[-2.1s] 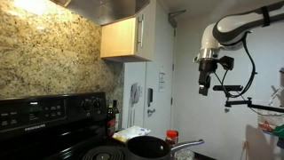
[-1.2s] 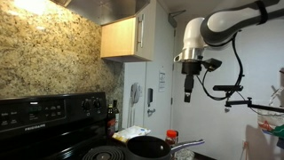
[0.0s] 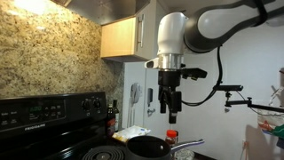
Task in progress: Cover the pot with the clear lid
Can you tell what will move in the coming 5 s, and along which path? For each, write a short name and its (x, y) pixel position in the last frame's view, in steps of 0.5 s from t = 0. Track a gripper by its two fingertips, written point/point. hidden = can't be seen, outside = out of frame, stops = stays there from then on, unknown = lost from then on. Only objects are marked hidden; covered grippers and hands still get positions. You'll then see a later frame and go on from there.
gripper: (164, 113)/(172, 123) (125, 140)/(137, 153) outside outside outside outside outside outside outside outside (111, 136)/(113, 139)

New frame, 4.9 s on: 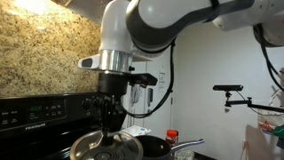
clear glass lid: (106, 149) (139, 130) (140, 133) (139, 138) (138, 143) (146, 137) (153, 141) (152, 144) (149, 144) stops
gripper: (106, 142)/(108, 146) (138, 122)/(139, 124) (142, 127)/(143, 129) (141, 141)/(142, 143) (136, 137)/(136, 138) (144, 129)/(143, 131) (151, 135)/(151, 136) (151, 138)/(151, 140) (148, 138)/(148, 140) stops

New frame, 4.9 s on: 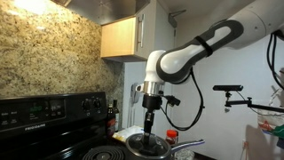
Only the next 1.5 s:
gripper: (147, 139)/(146, 141) (149, 142)/(149, 144) (149, 137)/(148, 143) (146, 120)/(147, 127)

